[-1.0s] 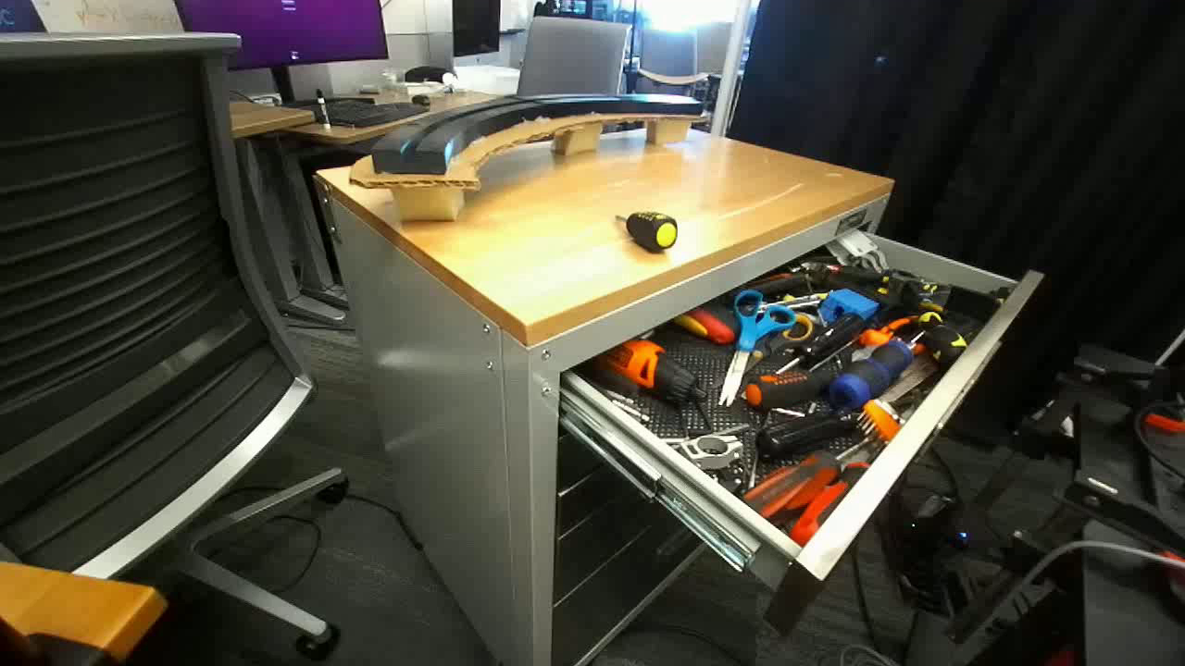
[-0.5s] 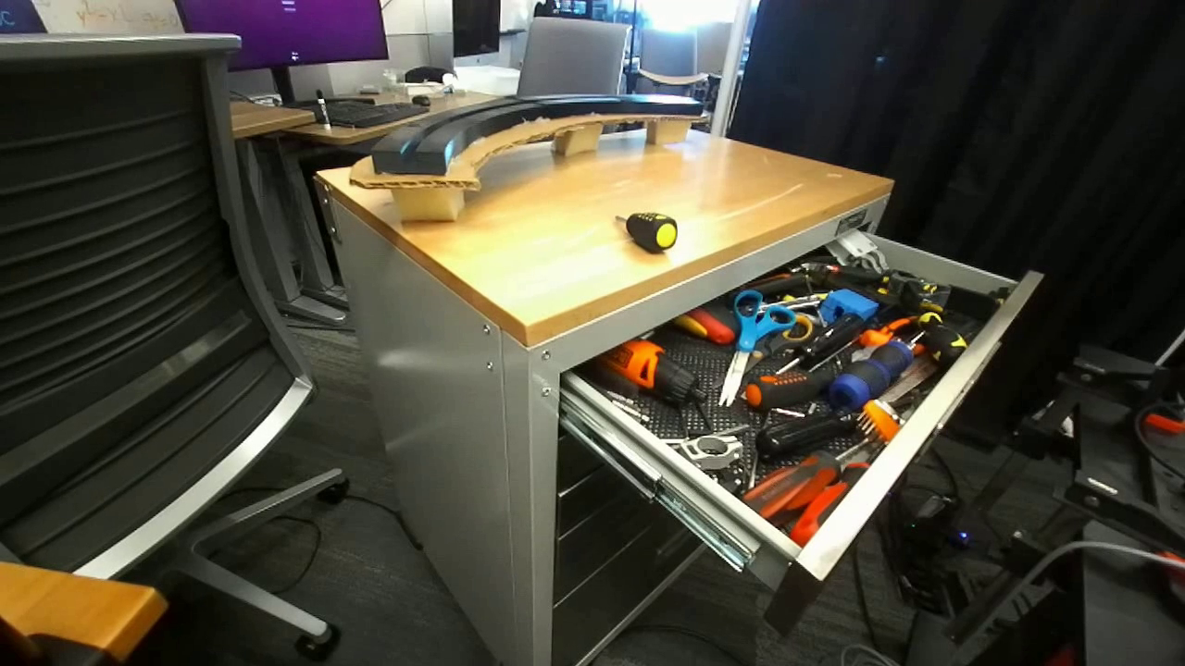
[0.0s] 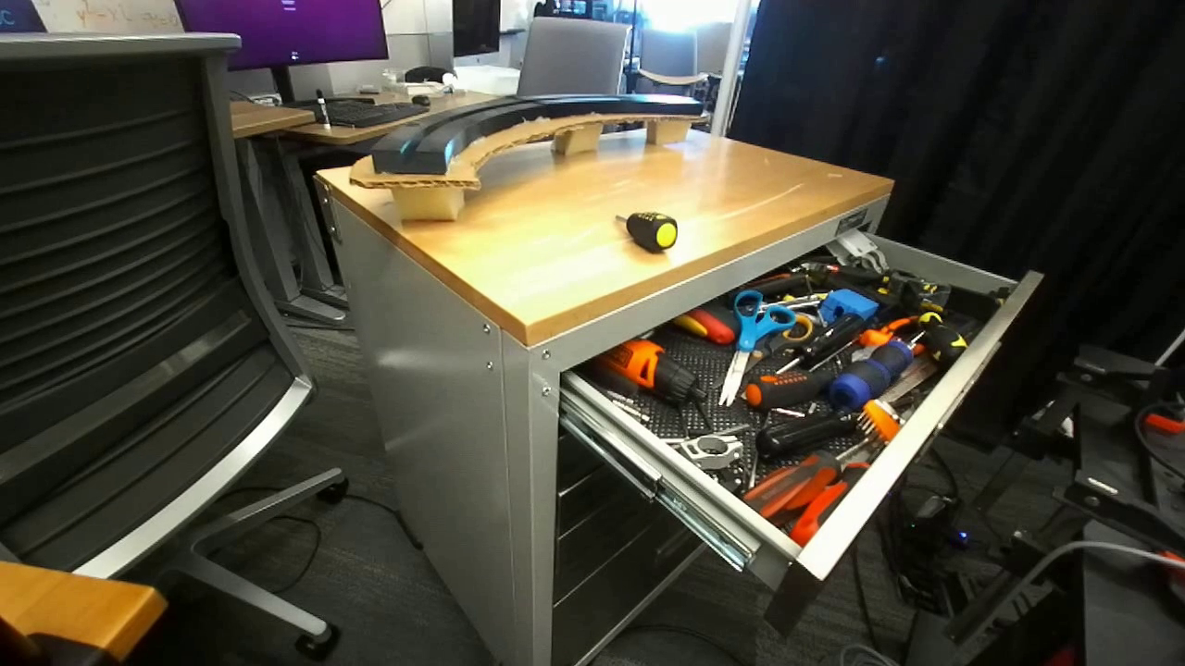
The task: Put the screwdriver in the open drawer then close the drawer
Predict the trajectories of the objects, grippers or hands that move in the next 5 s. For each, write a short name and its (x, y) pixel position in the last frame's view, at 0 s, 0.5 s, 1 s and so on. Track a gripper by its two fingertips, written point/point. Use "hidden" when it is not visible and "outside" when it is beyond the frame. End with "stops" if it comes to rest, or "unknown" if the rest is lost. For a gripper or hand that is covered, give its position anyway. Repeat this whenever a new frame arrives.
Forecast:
stubby black and yellow screwdriver: (650, 229) (650, 229) (650, 229) (650, 229) (647, 227) (665, 227) (722, 249) (771, 325) (778, 353) stops
gripper: outside (872, 109)/(857, 125) (707, 180)/(676, 214) (694, 184)/(657, 219) (681, 233)/(663, 254) (677, 236)/(663, 252) (780, 231)/(776, 249) (810, 222)/(822, 249) (948, 214)/(996, 254) (1117, 302)/(1139, 334) (1010, 353)/(1008, 358)

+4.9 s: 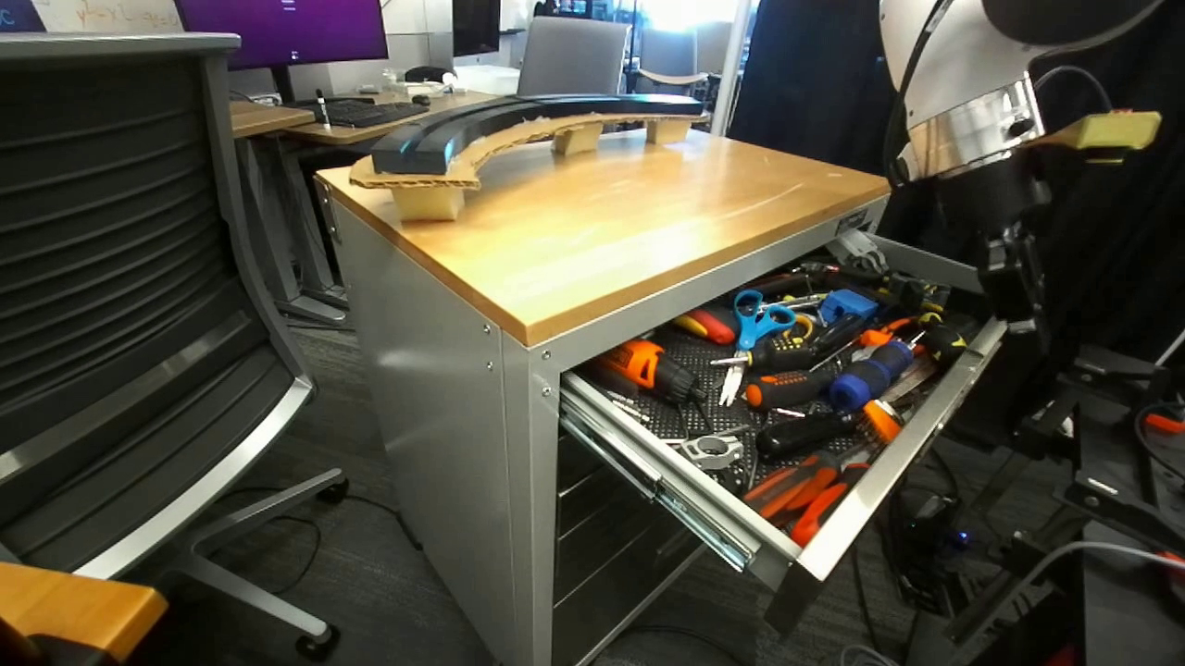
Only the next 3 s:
stubby black and yellow screwdriver: (778, 353) (774, 353) (750, 344) hidden hidden hidden hidden
metal tool drawer with black front: (811, 385) (807, 384) (781, 372) (752, 360) (723, 348) (704, 340) (704, 340)
gripper: (1036, 344)/(1034, 355) (998, 365)/(998, 366) (967, 349)/(967, 351) (862, 305)/(862, 308) (803, 280)/(803, 284) (813, 245)/(811, 266) (897, 111)/(897, 138)

